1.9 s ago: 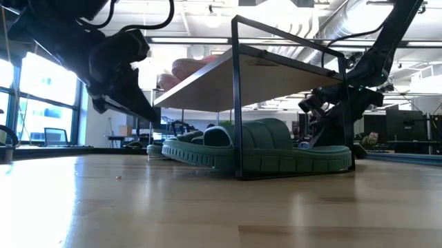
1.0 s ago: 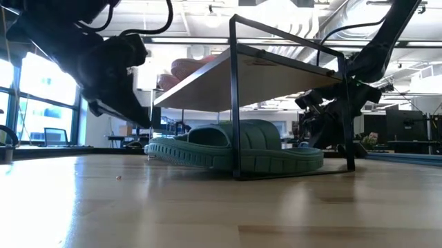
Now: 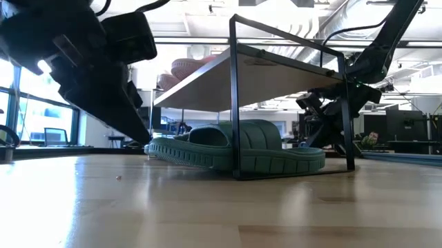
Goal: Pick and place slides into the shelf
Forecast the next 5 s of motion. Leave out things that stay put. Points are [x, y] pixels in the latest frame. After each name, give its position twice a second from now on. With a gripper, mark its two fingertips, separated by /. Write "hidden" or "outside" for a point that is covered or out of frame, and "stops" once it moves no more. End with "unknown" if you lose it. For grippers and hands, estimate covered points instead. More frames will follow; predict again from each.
green slide sandal: [238, 147] [238, 147] [241, 147] [246, 149] [250, 150] [250, 150] [255, 150] [266, 150] [274, 150] stops
green slide sandal: [228, 145] [228, 145] [229, 145] [231, 145] [233, 145] [233, 145] [234, 145] [238, 145] stops
robot's left gripper: [153, 150]/[153, 150] [164, 149]/[164, 149] [173, 154]/[173, 154] [195, 149]/[195, 149] [197, 137]/[197, 137] [161, 167]/[161, 167] [188, 156]/[188, 156] [202, 158]/[202, 158] [212, 163]/[212, 163] [215, 163]/[215, 163] [180, 157]/[180, 157]

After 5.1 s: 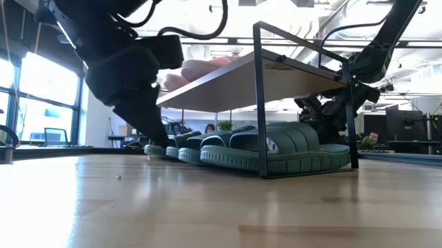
robot's left gripper: [173, 152]/[173, 152] [134, 128]/[134, 128] [149, 131]/[149, 131] [146, 142]/[146, 142] [140, 147]/[140, 147] [140, 147]/[140, 147] [141, 146]/[141, 146] [141, 146]/[141, 146] [141, 146]/[141, 146] [144, 145]/[144, 145] [149, 125]/[149, 125]
robot's right gripper: [302, 154]/[302, 154] [298, 142]/[298, 142] [282, 135]/[282, 135] [278, 141]/[278, 141] [278, 154]/[278, 154] [274, 150]/[274, 150] [268, 148]/[268, 148] [266, 152]/[266, 152] stops

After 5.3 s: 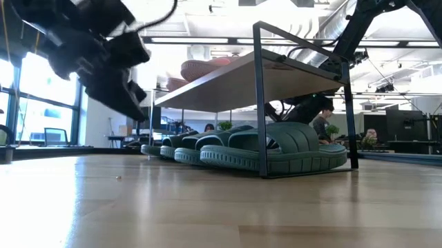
green slide sandal: [235, 145] [235, 145] [235, 146] [238, 146] [244, 147] [248, 146] stops
robot's left gripper: [144, 126]/[144, 126] [160, 142]/[160, 142] [181, 153]/[181, 153] [188, 154]/[188, 154] [191, 152]/[191, 152] [196, 151]/[196, 151] [165, 134]/[165, 134] [165, 132]/[165, 132] [161, 135]/[161, 135] [154, 136]/[154, 136] [190, 141]/[190, 141]
robot's right gripper: [263, 153]/[263, 153] [263, 153]/[263, 153] [263, 154]/[263, 154] [263, 154]/[263, 154] [263, 154]/[263, 154] [263, 154]/[263, 154] [263, 154]/[263, 154] [265, 153]/[265, 153] [287, 155]/[287, 155] [335, 122]/[335, 122] [372, 123]/[372, 123]

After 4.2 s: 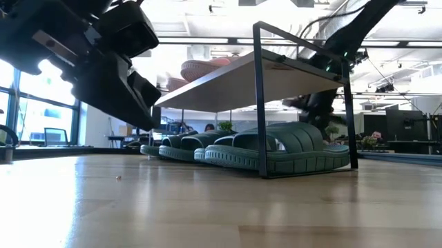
robot's left gripper: [156, 136]/[156, 136] [168, 131]/[168, 131] [211, 156]/[211, 156] [225, 159]/[225, 159] [228, 157]/[228, 157] [228, 156]/[228, 156] [230, 156]/[230, 156] [239, 172]/[239, 172] [217, 166]/[217, 166] [137, 128]/[137, 128] [132, 142]/[132, 142]
robot's right gripper: [304, 145]/[304, 145] [360, 111]/[360, 111] [375, 119]/[375, 119] [366, 118]/[366, 118] [362, 116]/[362, 116] [356, 122]/[356, 122] [352, 120]/[352, 120] [352, 122]/[352, 122] [338, 121]/[338, 121] [328, 121]/[328, 121] [320, 123]/[320, 123]

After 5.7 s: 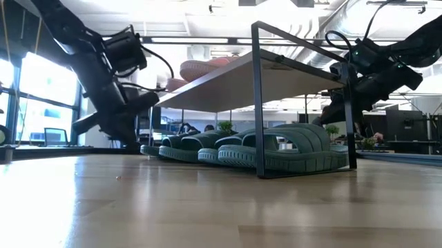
green slide sandal: [253, 146] [253, 146] [253, 146] [253, 146] [252, 146] [247, 146] [244, 146] stops
robot's left gripper: [135, 147]/[135, 147] [147, 154]/[147, 154] [146, 155]/[146, 155] [146, 152]/[146, 152] [146, 148]/[146, 148] [146, 147]/[146, 147] [146, 145]/[146, 145] [153, 87]/[153, 87] [160, 70]/[160, 70] stops
robot's right gripper: [319, 122]/[319, 122] [319, 122]/[319, 122] [320, 123]/[320, 123] [315, 146]/[315, 146] [306, 154]/[306, 154] [303, 152]/[303, 152] [304, 149]/[304, 149] [294, 103]/[294, 103] [277, 83]/[277, 83] [258, 95]/[258, 95] [257, 97]/[257, 97]

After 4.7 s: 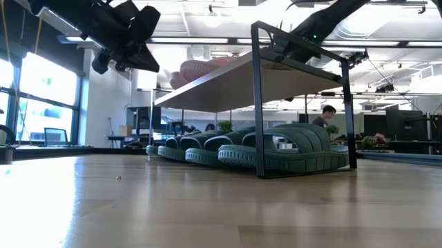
robot's left gripper: [160, 71]/[160, 71] [159, 72]/[159, 72] [159, 72]/[159, 72] [162, 67]/[162, 67] [172, 4]/[172, 4] outside outside outside outside outside outside
robot's right gripper: [256, 96]/[256, 96] [257, 97]/[257, 97] [257, 97]/[257, 97] [267, 61]/[267, 61] [301, 24]/[301, 24] outside outside outside outside outside outside

